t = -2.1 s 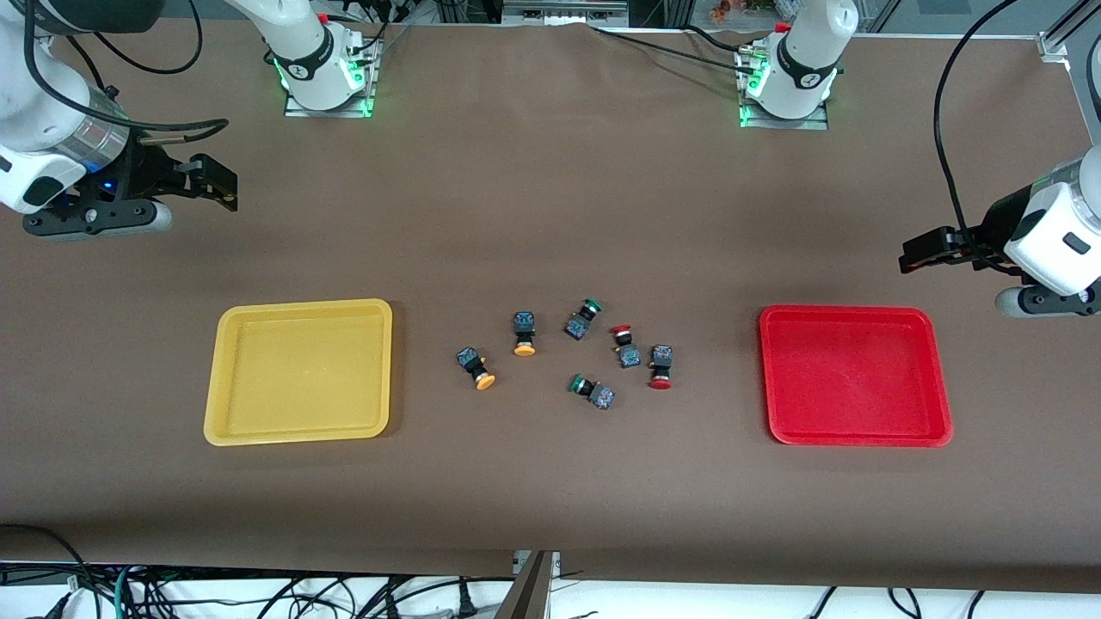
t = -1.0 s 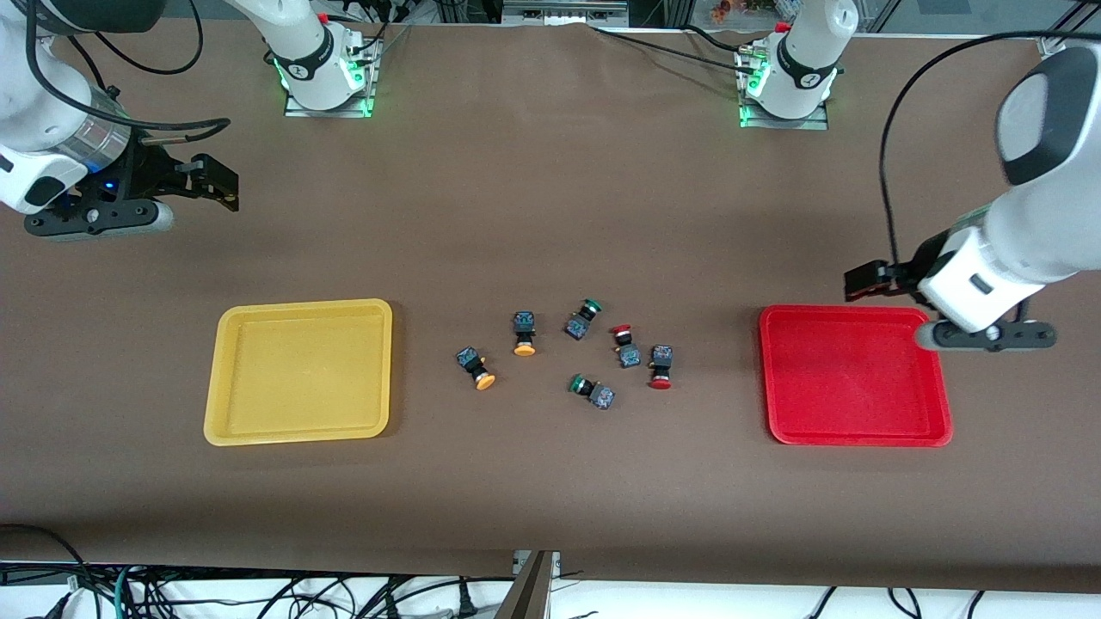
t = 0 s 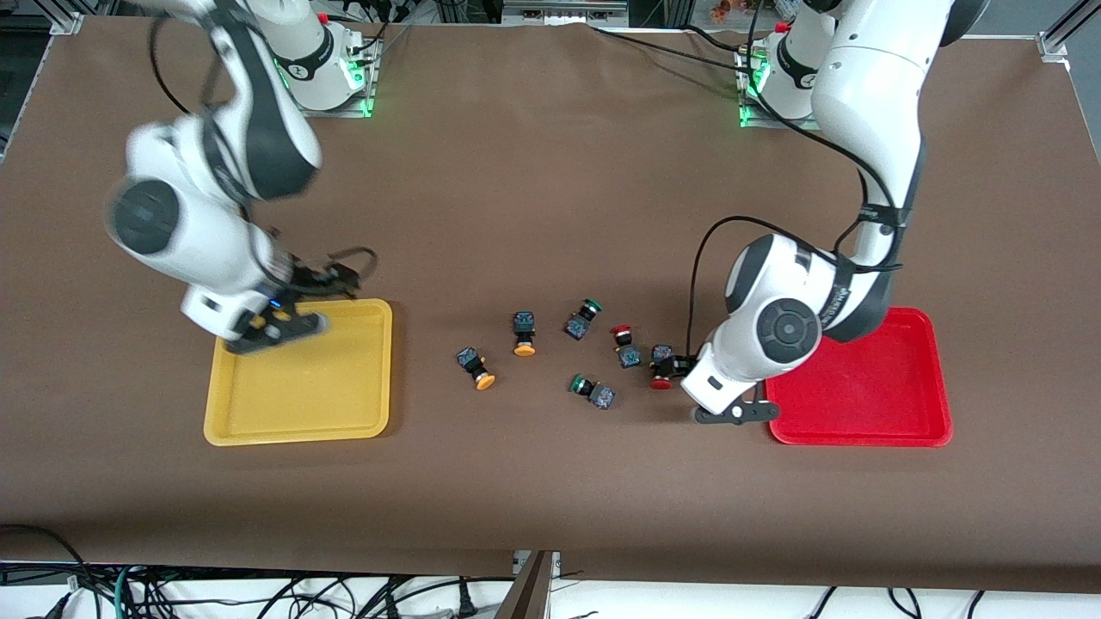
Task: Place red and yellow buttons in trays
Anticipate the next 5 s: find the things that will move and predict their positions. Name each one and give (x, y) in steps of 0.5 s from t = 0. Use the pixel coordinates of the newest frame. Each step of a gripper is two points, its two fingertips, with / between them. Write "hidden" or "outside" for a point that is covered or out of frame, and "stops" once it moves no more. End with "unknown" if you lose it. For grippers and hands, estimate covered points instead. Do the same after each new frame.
yellow push button: (475, 366) (475, 366) (475, 366) (475, 366) (468, 369) (429, 383) (387, 394) (318, 384) hidden (305, 382) (305, 382)
red push button: (661, 366) hidden hidden hidden hidden hidden (765, 382) (882, 370) (898, 357) stops
robot's left gripper: (672, 373)/(721, 370) (645, 347)/(691, 348) (640, 348)/(685, 349) (644, 351)/(689, 352) (651, 357)/(694, 358) (660, 359)/(680, 360) (770, 374)/(791, 376) (881, 362)/(902, 363) (883, 354)/(902, 354) (888, 347)/(908, 347) (819, 371)/(866, 374)
robot's right gripper: (297, 309)/(350, 295) (410, 352)/(456, 336) (439, 360)/(483, 344) (444, 371)/(486, 355) (445, 371)/(487, 355) (459, 371)/(481, 363) (363, 389)/(385, 381) (292, 381)/(317, 373) (322, 378)/(368, 368) (478, 348)/(523, 348) (512, 343)/(555, 344)

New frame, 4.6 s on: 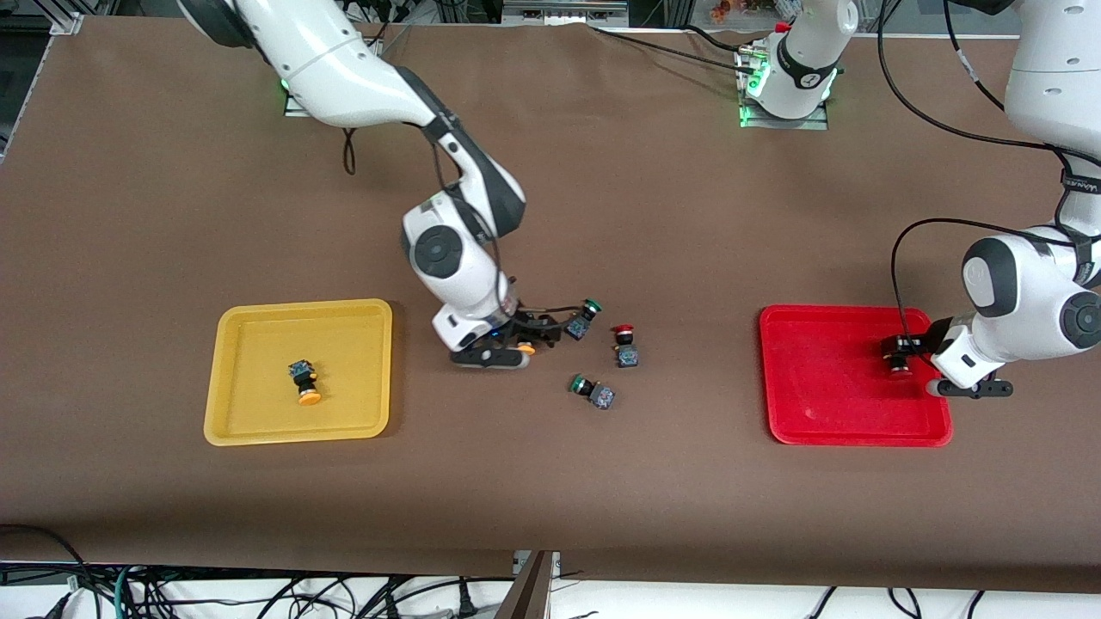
yellow push button: (525, 332) (525, 332) (525, 332) (475, 341) (398, 354) (359, 360) stops
red push button: (626, 346) (626, 346) (626, 346) hidden hidden hidden hidden (783, 368) (814, 365) stops
robot's left gripper: (883, 350)/(910, 351) (782, 370)/(830, 373) (673, 361)/(719, 359) (632, 361)/(677, 358) (606, 353)/(650, 348) (614, 352)/(635, 350) (650, 370)/(670, 368) (773, 369)/(794, 370) (800, 364)/(821, 367) (803, 363)/(824, 365) (809, 367)/(859, 374)
robot's right gripper: (507, 340)/(551, 341) (506, 344)/(549, 344) (507, 331)/(550, 335) (511, 331)/(530, 332) (403, 350)/(425, 348) (342, 356)/(369, 353) (301, 363)/(352, 358) (253, 315)/(312, 310) (170, 222)/(235, 218) (160, 223)/(225, 219) (155, 229)/(222, 225)

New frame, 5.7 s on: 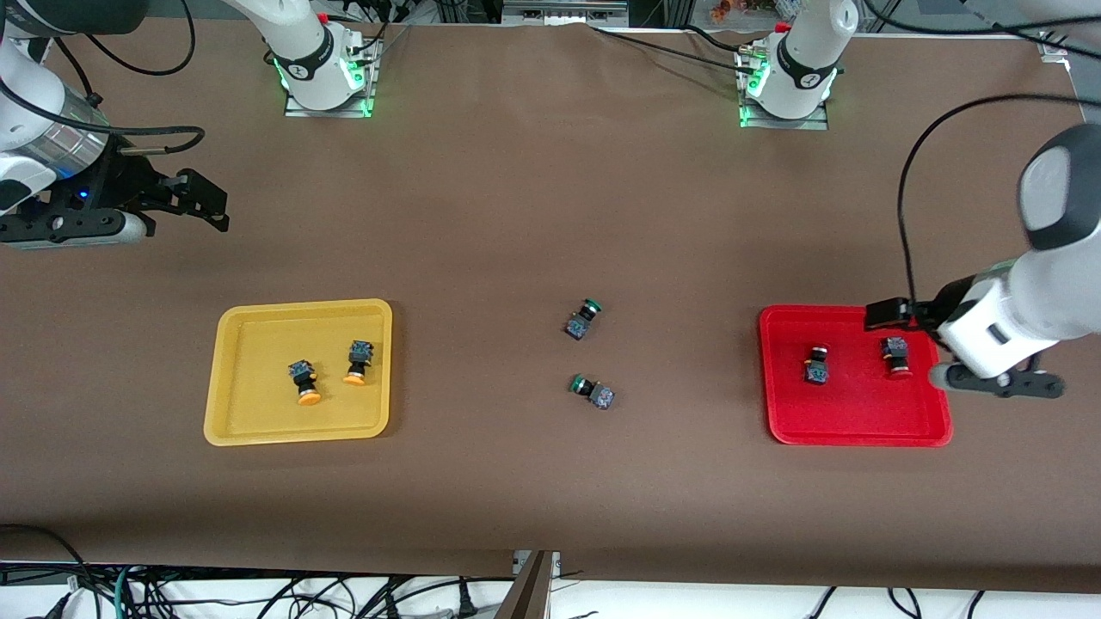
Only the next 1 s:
robot's left gripper: (867, 325)/(928, 331) (912, 247)/(984, 253) (901, 219)/(970, 220)

